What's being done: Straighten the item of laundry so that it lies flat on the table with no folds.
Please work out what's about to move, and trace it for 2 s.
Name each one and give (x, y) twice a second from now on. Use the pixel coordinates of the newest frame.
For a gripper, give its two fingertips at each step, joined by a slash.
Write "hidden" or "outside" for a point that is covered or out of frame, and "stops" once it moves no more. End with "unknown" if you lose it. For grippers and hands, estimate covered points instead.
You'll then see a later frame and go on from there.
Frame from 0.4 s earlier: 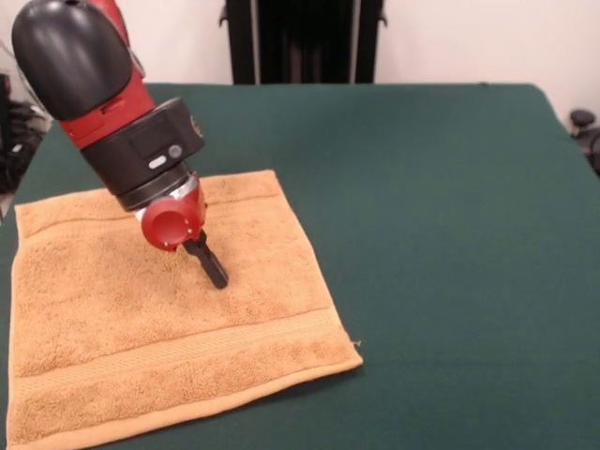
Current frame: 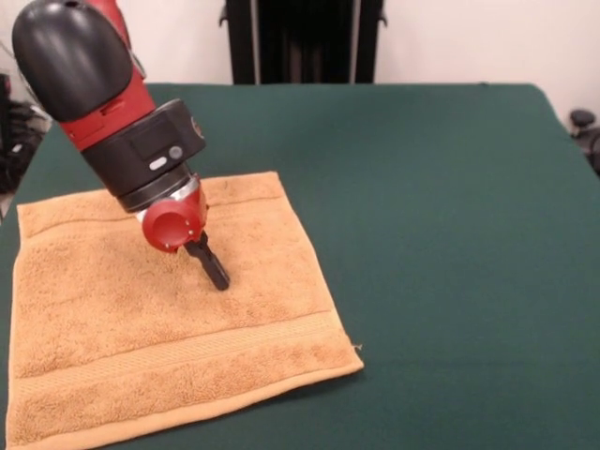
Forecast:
gripper: (218, 284)/(218, 284) (219, 285)/(219, 285) (220, 285)/(220, 285) (187, 251)/(187, 251) outside

